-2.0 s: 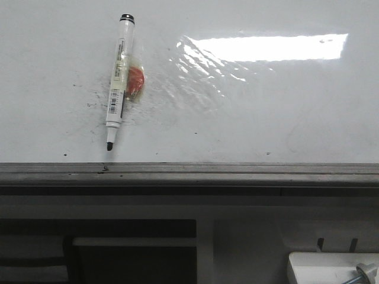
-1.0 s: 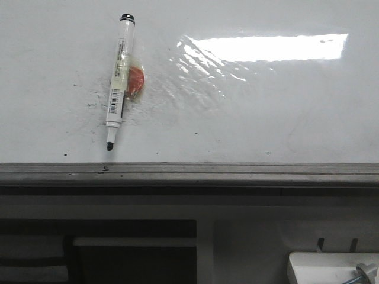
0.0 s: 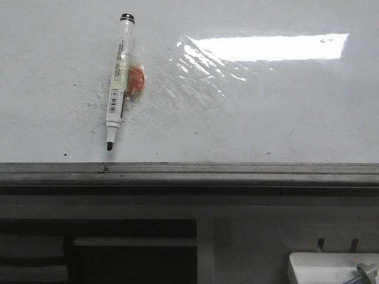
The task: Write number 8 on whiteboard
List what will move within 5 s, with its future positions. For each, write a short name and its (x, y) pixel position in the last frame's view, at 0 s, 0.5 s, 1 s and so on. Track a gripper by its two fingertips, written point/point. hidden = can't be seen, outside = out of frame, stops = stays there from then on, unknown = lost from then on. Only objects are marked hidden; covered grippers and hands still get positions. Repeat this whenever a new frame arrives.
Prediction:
white marker with red magnet: (120, 82) (120, 82) (120, 82) (125, 81) (136, 75) (145, 58) (153, 63) hidden hidden hidden (232, 1)
left gripper: outside outside (117, 104)/(82, 34) (131, 121)/(120, 76) (129, 134)/(110, 100) (117, 147)/(104, 92) (124, 138)/(112, 85) outside outside outside outside
right gripper: outside outside outside outside outside (285, 25)/(321, 33) (124, 49)/(214, 56) outside outside outside outside

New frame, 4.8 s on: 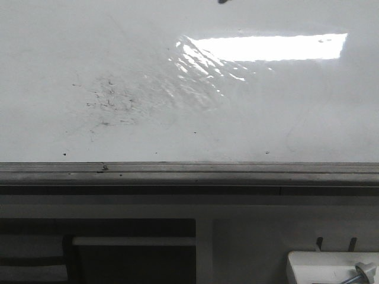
white marker with red magnet: (224, 1) (248, 1) (271, 3) (282, 14) (293, 25) (317, 42) (355, 65) (335, 85) (303, 38) (286, 17) (274, 7)
right gripper: outside outside outside outside outside (303, 44)/(317, 46) (340, 68)/(354, 68) (320, 94)/(334, 93) (292, 38)/(308, 39) (278, 16)/(293, 14) outside

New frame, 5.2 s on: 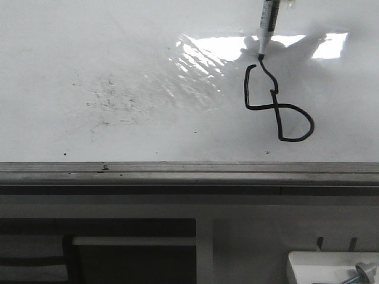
white marker with red magnet: (271, 5) hidden (246, 3) (237, 21) (230, 36) (224, 43) (187, 63) (186, 64) (185, 65) stops
left gripper: outside outside (23, 43)/(43, 31) (162, 70)/(155, 60) (242, 90)/(218, 79) (233, 100)/(209, 85) (189, 114)/(171, 99) (196, 101)/(179, 74) (203, 88)/(188, 49) (209, 76)/(197, 24) outside

